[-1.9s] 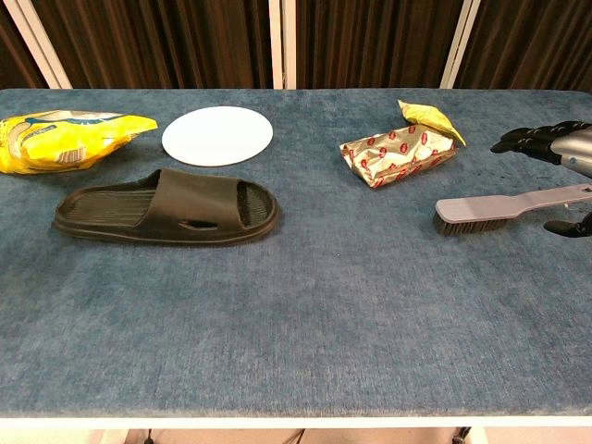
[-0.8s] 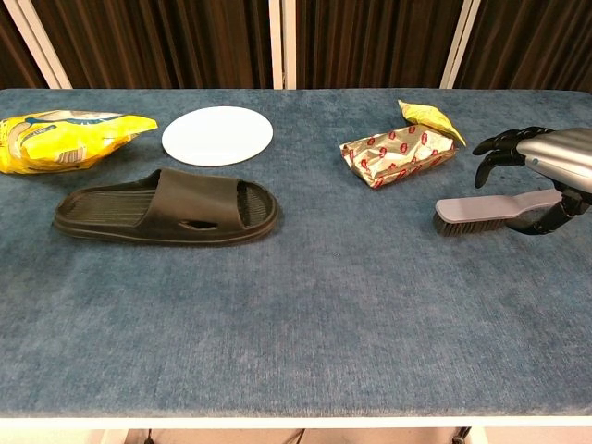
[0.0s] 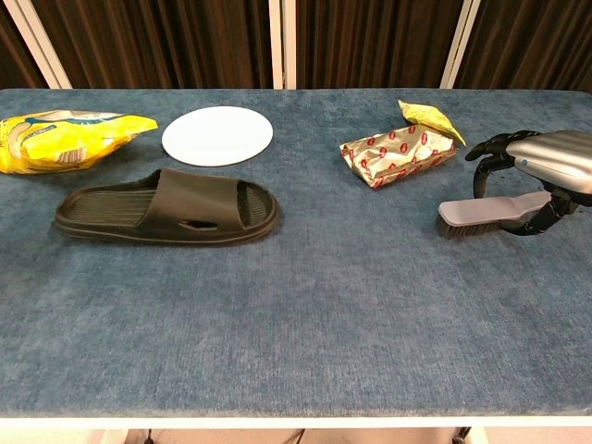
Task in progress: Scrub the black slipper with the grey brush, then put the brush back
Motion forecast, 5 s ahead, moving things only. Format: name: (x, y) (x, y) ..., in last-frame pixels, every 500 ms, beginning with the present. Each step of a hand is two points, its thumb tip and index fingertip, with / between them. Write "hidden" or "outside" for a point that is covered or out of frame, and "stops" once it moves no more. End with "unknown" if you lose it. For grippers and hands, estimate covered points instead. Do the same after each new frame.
grey brush: (509, 210) (508, 209) (502, 200) (496, 190) (497, 174) (491, 133) (435, 94) (376, 99) (335, 129) (304, 156) (287, 167)
black slipper: (168, 210) (168, 210) (168, 210) (168, 210) (168, 210) (168, 210) (168, 210) (180, 213) (190, 217) (195, 219) (195, 219)
left robot hand: outside outside outside outside outside (3, 181)/(8, 132) (82, 232)/(88, 180) (152, 267)/(151, 203) (176, 280)/(172, 210) (183, 283)/(179, 213) (184, 284)/(178, 214)
right robot hand: (500, 225)/(478, 197) (496, 223)/(478, 195) (493, 212)/(477, 185) (490, 202)/(475, 174) (493, 187)/(480, 157) (487, 146)/(472, 113) (431, 105)/(415, 71) (365, 108)/(352, 77) (321, 139)/(308, 111) (292, 167)/(278, 142) (275, 179)/(260, 155)

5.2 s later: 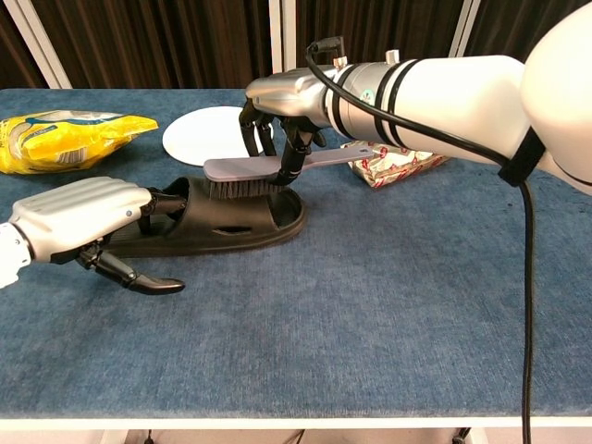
grey brush: (282, 167) (282, 149) (265, 160) (265, 163) (277, 144) (279, 147) (269, 170) (263, 157) (265, 155) (273, 174) (258, 158)
right robot hand: (270, 180)/(254, 156) (273, 161)/(258, 136) (259, 172)/(238, 148) (259, 177)/(238, 152) (270, 157)/(252, 132) (275, 159)/(257, 133) (265, 182)/(244, 157) (256, 168)/(240, 142) (258, 166)/(241, 139) (268, 184)/(248, 160) (251, 169)/(234, 144)

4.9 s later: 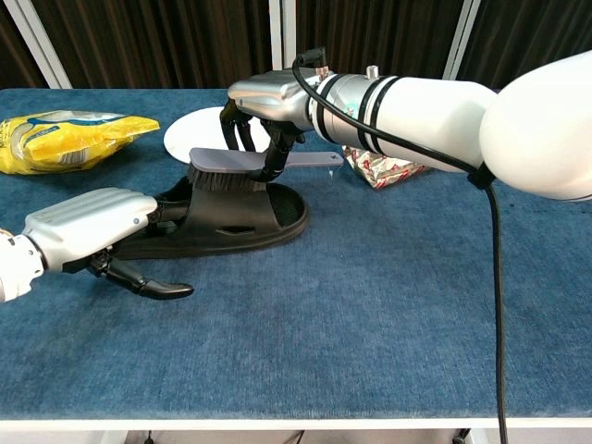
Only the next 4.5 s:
grey brush: (257, 166) (259, 130) (423, 109) (505, 203) (487, 217) (485, 222) (482, 228) stops
left robot hand: (192, 290)/(182, 222) (188, 291)/(179, 223) (182, 288)/(175, 221) (141, 203)/(150, 177) (59, 146)/(74, 128) (51, 144)/(68, 127) (53, 146)/(72, 129) (49, 141)/(70, 126) (47, 139)/(68, 124) outside
right robot hand: (252, 176)/(234, 151) (251, 142)/(235, 115) (421, 125)/(396, 91) (505, 217)/(480, 188) (481, 233)/(459, 204) (478, 238)/(456, 209) (476, 243)/(453, 215) (479, 248)/(438, 205) (484, 251)/(417, 183) outside

